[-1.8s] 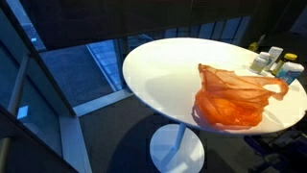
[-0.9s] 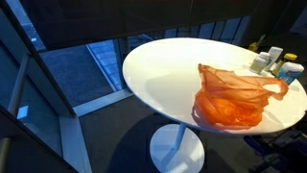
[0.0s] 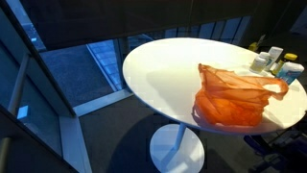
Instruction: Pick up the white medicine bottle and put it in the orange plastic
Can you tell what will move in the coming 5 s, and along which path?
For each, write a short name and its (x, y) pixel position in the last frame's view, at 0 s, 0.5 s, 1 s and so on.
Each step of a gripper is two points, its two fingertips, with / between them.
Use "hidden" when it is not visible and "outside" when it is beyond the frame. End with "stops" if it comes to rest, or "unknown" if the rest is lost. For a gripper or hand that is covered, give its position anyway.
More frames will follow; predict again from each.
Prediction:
black robot gripper: outside outside outside (278, 5)/(294, 9) (274, 15)/(291, 19) (269, 26)/(286, 29) (261, 39)/(280, 41) (258, 48)/(277, 47) (258, 52)/(276, 49) (258, 53)/(275, 50) (257, 54)/(271, 52)

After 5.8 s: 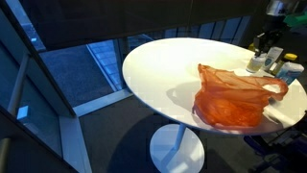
white medicine bottle: (256, 63) (252, 57) (253, 49) (254, 45) (256, 43) (257, 41) (256, 42) (255, 43) (254, 46) (256, 60) (256, 68)
black robot gripper: (257, 56)/(265, 53) (252, 50)/(260, 48) (253, 41)/(262, 39) (255, 37)/(264, 35) (257, 34)/(265, 32) (258, 31)/(266, 30) (258, 31)/(265, 30) (257, 32)/(263, 30) (257, 35)/(262, 32) (260, 48)/(264, 44) (259, 57)/(263, 53)

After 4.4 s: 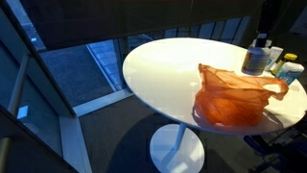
white medicine bottle: (256, 59) (257, 67) (246, 73) (234, 75) (221, 72) (211, 65) (208, 57) (206, 51) (207, 56) (208, 61) (210, 66)
orange plastic bag: (236, 97) (236, 97) (236, 97) (236, 97) (231, 93) (219, 85) (211, 76) (207, 71) stops
black robot gripper: (260, 47)/(264, 43) (261, 56)/(264, 51) (250, 62)/(253, 57) (237, 67)/(240, 62) (223, 65)/(226, 61) (213, 57)/(217, 54) (209, 50)/(213, 47) (208, 43)/(213, 41) (209, 47)/(213, 45) (210, 53)/(214, 50) (210, 58)/(214, 55)

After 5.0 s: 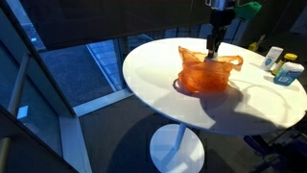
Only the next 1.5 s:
black robot gripper: (210, 58)/(214, 55) (209, 60)/(216, 55) (217, 47)/(228, 40) (232, 27)/(246, 22)

